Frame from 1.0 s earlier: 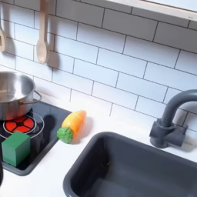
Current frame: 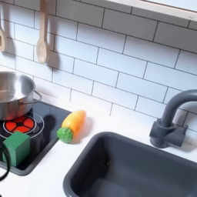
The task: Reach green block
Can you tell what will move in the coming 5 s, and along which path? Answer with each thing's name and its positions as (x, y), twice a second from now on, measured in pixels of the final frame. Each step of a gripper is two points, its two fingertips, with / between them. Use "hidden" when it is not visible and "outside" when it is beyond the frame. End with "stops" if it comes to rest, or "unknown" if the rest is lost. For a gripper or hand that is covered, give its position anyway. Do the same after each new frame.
black robot gripper: outside outside outside outside (2, 151)/(0, 142) (11, 142)/(0, 133) (17, 141)/(0, 132) (19, 145)/(0, 136) (19, 153)/(0, 143) (21, 160)/(0, 149) (23, 166)/(0, 154)

